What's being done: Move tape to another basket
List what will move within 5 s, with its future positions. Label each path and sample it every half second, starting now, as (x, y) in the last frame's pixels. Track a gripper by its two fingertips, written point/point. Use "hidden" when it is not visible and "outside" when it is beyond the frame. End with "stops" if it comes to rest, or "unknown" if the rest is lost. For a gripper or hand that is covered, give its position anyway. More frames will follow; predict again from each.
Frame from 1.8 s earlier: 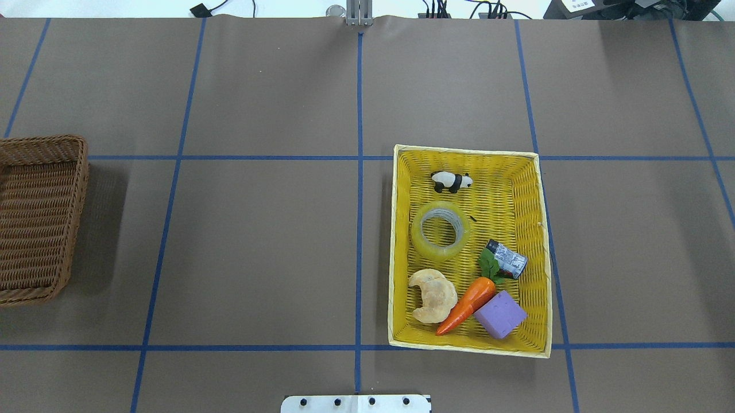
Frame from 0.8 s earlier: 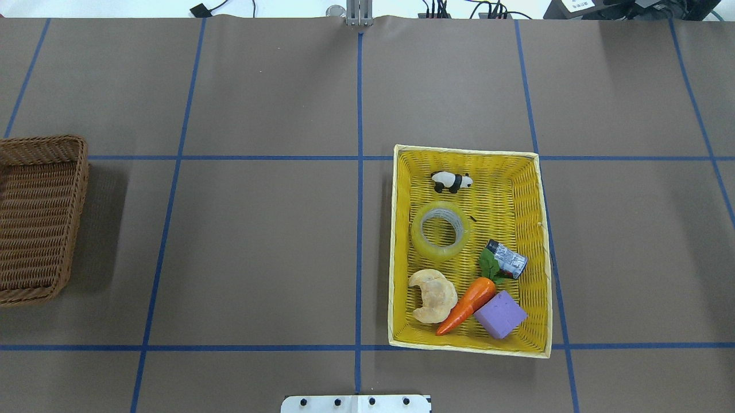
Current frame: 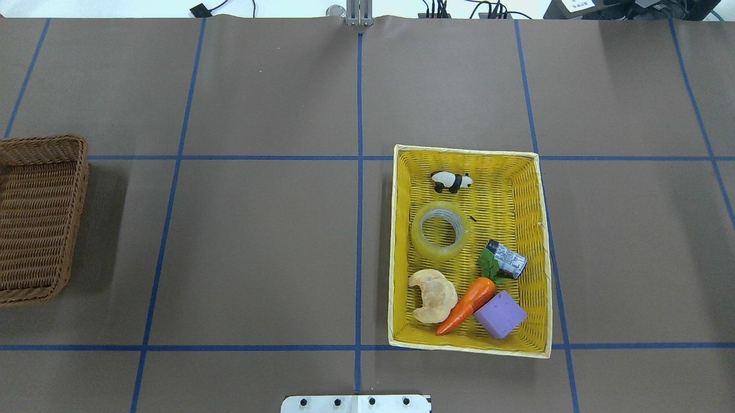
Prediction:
robot's right gripper: outside outside outside outside (620, 167)/(655, 167) (481, 186)/(520, 186) (456, 204)/(492, 197) (453, 216)/(488, 206) (448, 231)/(482, 219) (449, 235)/(479, 224) (458, 232)/(467, 229)

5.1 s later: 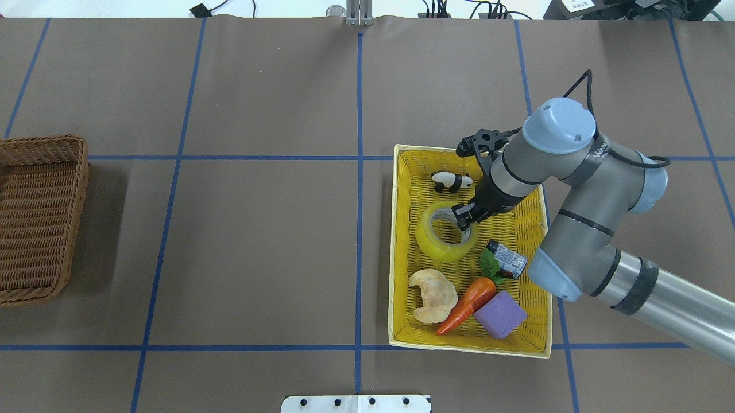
yellow tape roll: (446, 231) (456, 199) (436, 194) (418, 202) (400, 211) (346, 235) (334, 200) (333, 185) (330, 186) (318, 190) (310, 193)
robot's left gripper: outside outside outside outside (33, 118)/(60, 109) (88, 113)/(117, 100) (148, 130)/(174, 115) (210, 149)/(225, 115) (257, 176)/(263, 137) (263, 190)/(266, 146) (274, 186)/(272, 141)
robot's right gripper: (460, 229)/(468, 226) (471, 198)/(480, 197) (452, 197)/(460, 198) (432, 203)/(439, 203) (406, 224)/(413, 223) (359, 235)/(366, 235) (344, 207)/(350, 211) (340, 192)/(345, 197) (335, 197)/(339, 203) (324, 201)/(327, 207) (311, 209)/(314, 216)

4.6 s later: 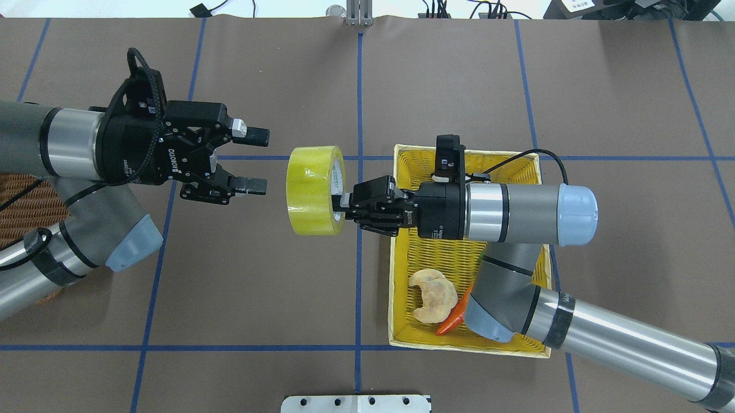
yellow tape roll: (316, 190) (309, 193) (303, 195) (296, 196) (291, 189) (286, 182) (226, 142) (146, 90) hidden hidden (0, 161)
robot's left gripper: (264, 191)/(266, 146) (277, 186)/(274, 141) (287, 192)/(281, 150) (291, 183)/(287, 156) (288, 175)/(286, 162) (284, 173)/(281, 162) (248, 125)/(245, 113) (164, 79)/(164, 71) (40, 47)/(45, 42) outside outside
robot's right gripper: (322, 202)/(325, 209) (309, 209)/(312, 216) (304, 208)/(307, 215) (301, 211)/(303, 219) (299, 202)/(304, 220) (330, 189)/(333, 226) (387, 153)/(386, 185) (466, 140)/(471, 158) (534, 124)/(551, 132) (615, 101)/(640, 98) (655, 110)/(686, 105)

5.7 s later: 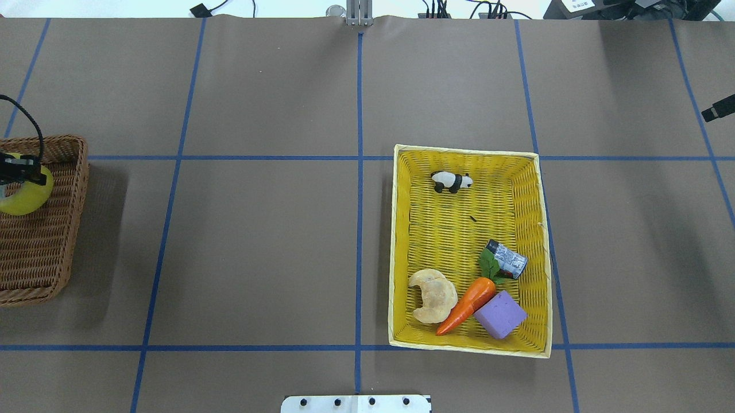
yellow tape roll: (21, 185) (22, 192) (24, 200) stops
robot's left gripper: (29, 192)/(39, 191) (35, 200)/(45, 199) (32, 204)/(42, 204) (28, 209)/(38, 208) (24, 209)/(42, 208) (17, 203)/(54, 201) outside/(2, 181) outside outside outside outside
robot's right gripper: (707, 120)/outside outside outside outside outside outside outside outside outside stops

